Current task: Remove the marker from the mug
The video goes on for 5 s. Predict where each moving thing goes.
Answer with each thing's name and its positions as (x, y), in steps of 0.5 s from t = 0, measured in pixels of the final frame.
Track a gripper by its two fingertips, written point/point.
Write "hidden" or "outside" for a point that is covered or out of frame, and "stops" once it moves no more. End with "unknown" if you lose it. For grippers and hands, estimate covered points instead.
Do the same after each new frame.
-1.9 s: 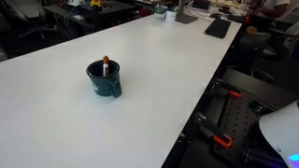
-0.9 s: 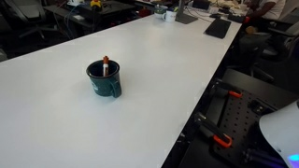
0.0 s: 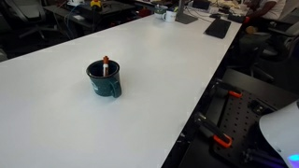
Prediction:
gripper: outside outside outside outside outside outside outside/(101, 1) outside/(100, 3) (120, 14)/(100, 20) (120, 15)/(100, 21) (115, 25)/(96, 32)

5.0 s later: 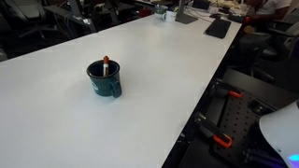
gripper: (115, 25)/(96, 32) (116, 25)/(97, 33) (112, 34)/(94, 42) (108, 38)/(89, 47) (111, 44)/(94, 54) (113, 48)/(96, 58) (114, 49)/(97, 59) (113, 54)/(102, 62) (109, 58)/(106, 60) (105, 58)/(103, 59) (104, 57)/(102, 59)

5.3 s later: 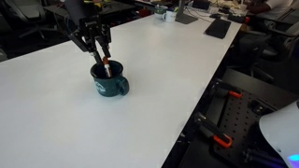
brown-capped marker: (109, 74) (109, 74) (110, 74) (112, 73) (111, 59) (110, 42) (110, 28) (115, 35) (119, 43) (121, 51) (123, 58)
gripper: (107, 57)/(100, 61) (111, 56)/(97, 64) (107, 61)/(102, 63) (105, 61)/(102, 62) (101, 53)/(98, 54) (98, 30)/(95, 31) (106, 10)/(102, 10) (112, 18)/(108, 18) (115, 31)/(112, 31) (119, 38)/(115, 39) (120, 47)/(117, 47)

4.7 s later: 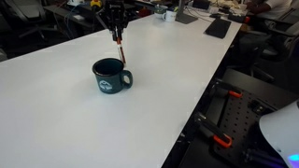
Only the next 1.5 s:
brown-capped marker: (122, 53) (123, 61) (126, 65) (128, 68)
gripper: (119, 40)/(116, 41) (121, 49)/(117, 50) (125, 61)/(122, 62) (126, 60)/(119, 62)

